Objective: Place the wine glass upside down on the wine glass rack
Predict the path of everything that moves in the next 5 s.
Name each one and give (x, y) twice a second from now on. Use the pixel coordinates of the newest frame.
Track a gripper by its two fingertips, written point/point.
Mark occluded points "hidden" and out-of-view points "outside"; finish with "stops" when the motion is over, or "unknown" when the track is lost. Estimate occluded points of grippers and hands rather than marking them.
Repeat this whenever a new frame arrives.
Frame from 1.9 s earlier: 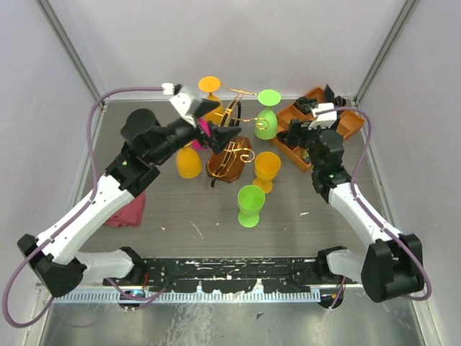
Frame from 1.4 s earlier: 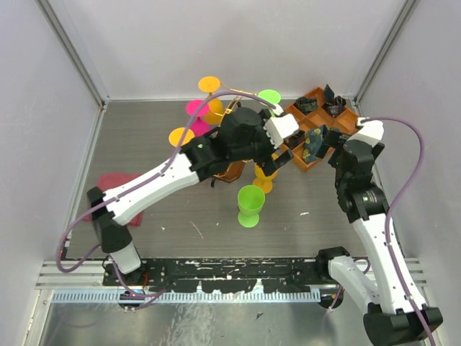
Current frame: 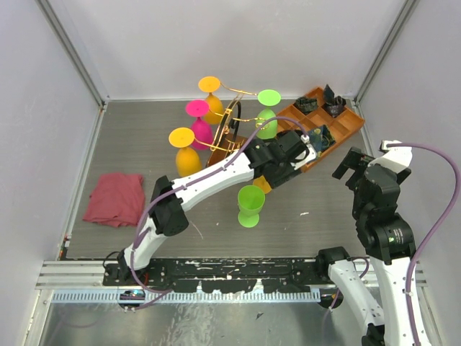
orange wine glass: (266, 172) (265, 171) (275, 168) (268, 146) (263, 128) (261, 120) (257, 118) (258, 119) (257, 119) (254, 122) (255, 123)
left gripper: (279, 180)/(272, 170) (276, 178)/(271, 172) (281, 172)/(278, 167) (271, 158)/(265, 153) (263, 148)/(256, 143) (262, 144)/(255, 141) (260, 141)/(253, 141) (262, 143)/(255, 143) (263, 144)/(255, 145) (260, 149)/(249, 150) (257, 169)/(239, 159)
right gripper: (333, 176)/(352, 149) (335, 177)/(354, 150) (332, 179)/(352, 151) (325, 168)/(330, 141) (314, 156)/(308, 130) (294, 141)/(283, 118) (280, 127)/(269, 110) (270, 116)/(262, 105) (268, 107)/(265, 101) stops

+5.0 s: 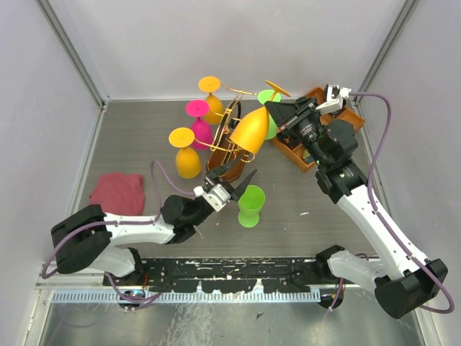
orange wine glass: (255, 123) (274, 126) (279, 151) (271, 160) (260, 157) (253, 152) (255, 147) (259, 146) (261, 150) (257, 150) (257, 147)
left gripper: (256, 170)/(238, 160) (221, 150)/(205, 136) (204, 136)/(192, 129) (192, 130)/(176, 125) (189, 129)/(172, 125) (188, 129)/(170, 125) (188, 129)/(170, 125) (188, 130)/(171, 125) (189, 130)/(172, 125) (192, 130)/(174, 124) (201, 129)/(179, 123)
right gripper: (268, 107)/(265, 102) (280, 110)/(277, 105) (281, 139)/(278, 133) (272, 151)/(270, 147) (261, 149)/(259, 144) (253, 144)/(251, 139) (255, 139)/(253, 134) (259, 137)/(257, 132) (261, 141)/(259, 136) (260, 149)/(261, 141) (271, 167)/(273, 150)

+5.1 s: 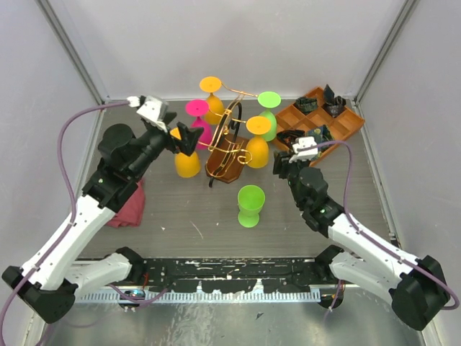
green wine glass: (250, 205) (250, 205) (250, 205) (250, 205) (250, 205) (240, 181) (231, 140) (221, 115) (215, 105) (219, 106) (223, 108)
left gripper: (204, 129)/(180, 123) (247, 187)/(232, 178) (263, 217)/(251, 204) (260, 215)/(251, 205) (254, 211)/(250, 206) (240, 193)/(233, 188) (229, 162)/(219, 157) (228, 138)/(220, 138) (223, 129)/(214, 131) (226, 129)/(216, 133) (230, 132)/(217, 136)
right gripper: (274, 172)/(277, 152) (283, 172)/(292, 144) (292, 182)/(302, 155) (300, 188)/(312, 161) (305, 192)/(318, 164) (304, 189)/(318, 160) (290, 172)/(298, 150) (273, 150)/(263, 130) (265, 136)/(251, 114) (256, 123)/(243, 102) (247, 112)/(237, 96)

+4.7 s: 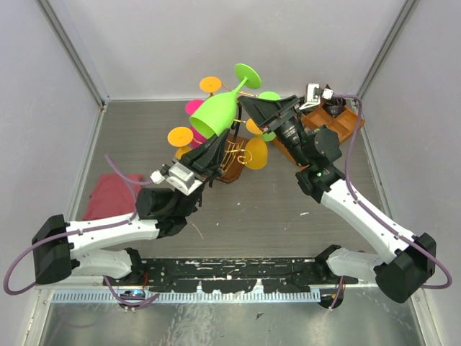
green wine glass: (221, 107) (225, 110) (224, 115) (229, 116) (259, 122) (274, 151) (270, 180) (258, 186) (247, 185) (241, 181) (241, 176)
left gripper: (228, 130)/(218, 133) (232, 133)/(216, 138) (236, 135)/(211, 145) (233, 157)/(212, 146) (228, 146)/(208, 128) (197, 107)/(177, 98) (183, 101)/(165, 95) (182, 105)/(159, 98) (180, 106)/(156, 99) stops
right gripper: (252, 117)/(238, 97) (243, 107)/(235, 95) (238, 100)/(234, 93) (244, 98)/(240, 92) (268, 106)/(265, 100) (275, 139)/(272, 133) (269, 172)/(265, 167) (257, 178)/(252, 174) (246, 179)/(242, 174) (241, 175)/(237, 171) (241, 170)/(238, 165)

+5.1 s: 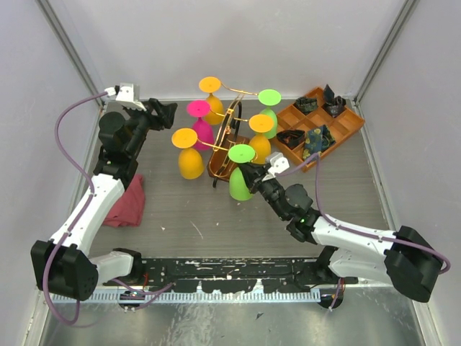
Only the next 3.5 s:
left gripper: (177, 104)/(153, 99) (178, 104)/(154, 99) (178, 104)/(154, 99) (179, 104)/(155, 99) (180, 105)/(157, 98) (179, 106)/(158, 94) (175, 104)/(156, 86) (171, 103)/(153, 83)
right gripper: (242, 169)/(238, 164) (251, 167)/(248, 161) (251, 167)/(248, 163) (246, 173)/(248, 168) (243, 175)/(259, 168) (252, 175)/(269, 173) (266, 172)/(265, 146) (259, 160)/(256, 131)

